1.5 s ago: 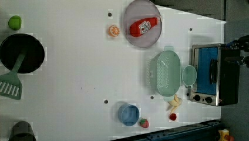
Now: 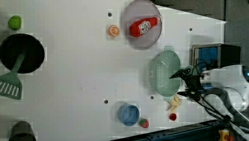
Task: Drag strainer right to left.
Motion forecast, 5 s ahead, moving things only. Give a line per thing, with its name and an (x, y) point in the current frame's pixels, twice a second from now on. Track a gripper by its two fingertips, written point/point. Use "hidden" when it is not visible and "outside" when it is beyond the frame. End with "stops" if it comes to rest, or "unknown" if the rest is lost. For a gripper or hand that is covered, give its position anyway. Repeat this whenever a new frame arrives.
green oval strainer: (165, 74) (163, 73) (161, 73) (159, 73) (148, 73) (137, 73) (121, 76) (114, 76) (107, 74) (99, 75) (98, 76)
black robot gripper: (170, 78)/(177, 93) (164, 75)/(168, 91) (158, 72)/(160, 88) (152, 69)/(152, 86) (139, 69)/(139, 86) (126, 69)/(126, 87) (108, 71)/(109, 89) (98, 70)/(99, 89) (91, 67)/(92, 87) (83, 68)/(84, 89) (97, 73)/(103, 94)

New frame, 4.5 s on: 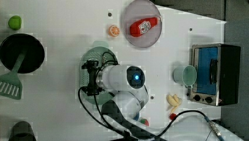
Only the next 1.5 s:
black robot gripper: (82, 67)/(83, 88) (96, 73)/(102, 94) (170, 42)/(178, 64) outside

